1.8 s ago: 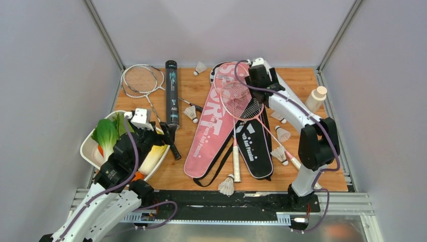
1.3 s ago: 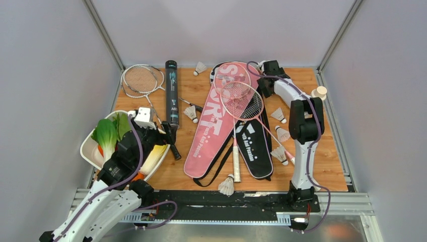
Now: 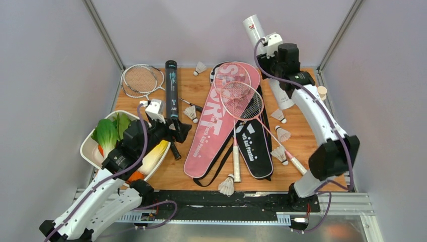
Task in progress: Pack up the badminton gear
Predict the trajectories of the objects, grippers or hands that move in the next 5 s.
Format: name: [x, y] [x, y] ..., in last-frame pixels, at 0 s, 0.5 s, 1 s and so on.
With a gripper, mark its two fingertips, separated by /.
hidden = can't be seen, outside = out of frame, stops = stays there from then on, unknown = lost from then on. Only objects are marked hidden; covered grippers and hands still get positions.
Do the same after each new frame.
white shuttlecock tube: [268, 62] [248, 83] [228, 104] [213, 116] [208, 114] [205, 112] [202, 112] [202, 111] [201, 109] [198, 107] [194, 114]
clear round tube lid: [250, 18] [237, 34] [220, 54] [209, 66] [210, 70] [218, 92] [221, 105] [225, 105] [243, 94] [274, 94] [304, 126]
robot's left gripper: [175, 120]/[191, 124] [200, 96]/[212, 106] [217, 102]/[222, 111] [217, 107]/[221, 113] [208, 106]/[216, 115] [197, 105]/[205, 119] [192, 108]/[200, 122] [191, 107]/[199, 122] [189, 104]/[196, 119] [192, 100]/[202, 115] [190, 116]/[200, 129]
robot's right gripper: [265, 68]/[277, 63] [227, 115]/[234, 108] [214, 125]/[220, 117] [212, 127]/[217, 120] [211, 124]/[222, 114] [238, 81]/[249, 76] [219, 104]/[228, 102] [228, 104]/[228, 104] [252, 90]/[252, 90] [286, 89]/[286, 89] [316, 133]/[316, 133]

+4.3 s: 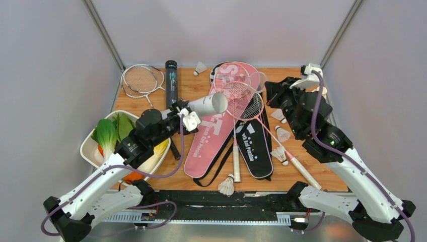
white shuttlecock tube: [199, 108] [196, 108] [190, 121] [187, 120] [188, 123] [189, 124] [193, 124] [196, 121] [198, 120] [200, 118] [202, 117]
clear round tube lid: [258, 82] [297, 113] [311, 139] [311, 144] hidden hidden hidden hidden hidden hidden hidden
white feather shuttlecock: [282, 133] [282, 133] [282, 133] [282, 133] [282, 133] [282, 133] [282, 132] [280, 130] [278, 129] [283, 126] [279, 117]
robot's left gripper: [190, 102]/[199, 117] [191, 105]/[202, 120] [186, 118]/[197, 131] [183, 116]/[194, 129] [186, 119]/[196, 133] [186, 120]/[196, 133] [190, 120]/[200, 134] [194, 119]/[204, 132] [194, 119]/[203, 132] [194, 116]/[203, 129] [196, 114]/[205, 127]
robot's right gripper: [268, 82]/[268, 82] [306, 117]/[306, 117] [320, 144]/[320, 144] [316, 143]/[320, 150] [304, 129]/[308, 138] [289, 134]/[291, 143] [286, 131]/[288, 139] [286, 124]/[288, 132] [280, 120]/[282, 129] [281, 123]/[282, 126] [299, 93]/[299, 93]

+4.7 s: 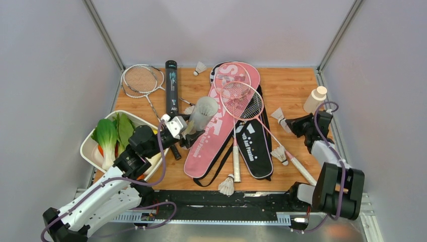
white shuttlecock tube: [200, 117] [203, 116] [206, 116] [211, 115] [220, 113] [218, 116] [217, 116] [217, 117] [216, 118] [213, 119] [207, 121]
white feather shuttlecock: [286, 125] [274, 110] [262, 95] [250, 92] [239, 109] hidden hidden hidden hidden hidden hidden
robot's left gripper: [196, 116]/[205, 130] [197, 111]/[206, 125] [198, 114]/[206, 128] [203, 109]/[211, 124] [211, 108]/[217, 124] [208, 111]/[213, 126] [209, 110]/[215, 125] [209, 110]/[215, 126] [208, 112]/[214, 127] [203, 113]/[210, 128] [201, 114]/[209, 130]
robot's right gripper: [287, 120]/[287, 120] [291, 66]/[291, 66] [264, 79]/[264, 79] [252, 98]/[252, 98] [236, 114]/[236, 114] [230, 117]/[234, 113] [236, 109]/[247, 102] [236, 107]/[250, 102] [229, 110]/[242, 106] [246, 93]/[262, 89] [266, 95]/[279, 94]

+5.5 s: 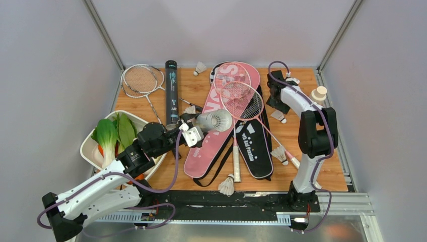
white shuttlecock tube: [207, 122] [206, 123] [206, 122] [210, 120] [214, 116] [217, 113] [218, 112] [217, 112] [215, 113] [216, 114] [216, 109]
white feather shuttlecock: [279, 115] [279, 115] [280, 102] [266, 76] [256, 102] [241, 109] [236, 108] [233, 107] [230, 107] hidden hidden
robot's left gripper: [203, 114]/[210, 130] [202, 115]/[209, 131] [202, 115]/[210, 131] [203, 114]/[210, 129] [205, 111]/[212, 126] stops
robot's right gripper: [275, 107]/[285, 112] [281, 116]/[284, 117] [284, 104]/[284, 104] [268, 72]/[268, 72] [254, 102]/[254, 102] [241, 108]/[241, 108] [231, 107]/[235, 104] [238, 106]/[247, 100] [237, 103]/[246, 100] [231, 104]/[235, 103] [231, 105]/[241, 102]

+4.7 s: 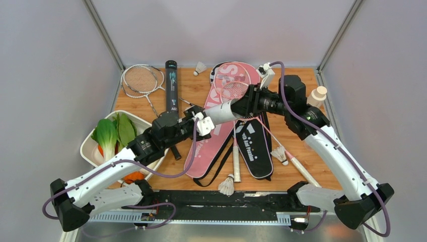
white shuttlecock tube: [216, 114] [216, 104] [211, 96] [223, 97] [224, 99] [224, 102] [221, 105] [224, 110] [223, 110] [242, 98] [265, 86]
robot's left gripper: [206, 111]/[213, 126] [204, 103]/[213, 117] [208, 91]/[221, 101] [224, 89]/[232, 97] [225, 91]/[233, 99] [219, 92]/[229, 98] [219, 97]/[229, 105] [224, 102]/[232, 112] [219, 100]/[226, 108] [205, 94]/[217, 103] [176, 75]/[194, 73]
robot's right gripper: [230, 107]/[235, 105] [239, 98]/[252, 93] [243, 119]/[254, 101] [226, 124]/[232, 107] [223, 117]/[228, 106] [223, 118]/[229, 107] [219, 124]/[223, 112] [220, 128]/[221, 119] [221, 126]/[223, 117] [228, 118]/[231, 109] [250, 101]/[258, 95]

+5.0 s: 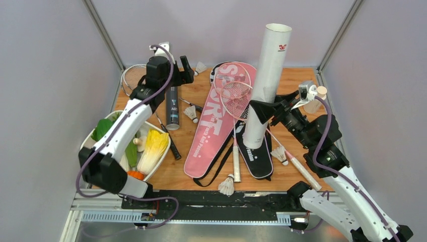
white shuttlecock tube: [267, 86] [267, 88] [266, 89] [268, 87] [271, 86] [275, 85] [279, 84] [282, 83] [284, 83] [286, 83] [288, 83]
white feather shuttlecock: [199, 68] hidden hidden hidden [199, 68] [199, 70] [199, 72] [195, 76] [192, 79] stops
robot's left gripper: [175, 75]/[193, 72] [190, 65]/[204, 71] [195, 68]/[206, 71] [195, 68]/[206, 69] [193, 69]/[202, 67] [201, 70]/[202, 70] [199, 80]/[199, 80] [194, 64]/[202, 61] [185, 70]/[194, 68] [187, 75]/[193, 74] [188, 79]/[193, 78]
robot's right gripper: [251, 100]/[260, 95] [255, 102]/[264, 96] [254, 102]/[264, 97] [256, 101]/[267, 96] [258, 99]/[270, 94] [261, 98]/[272, 93] [264, 98]/[275, 93] [265, 97]/[277, 92] [267, 97]/[279, 92] stops

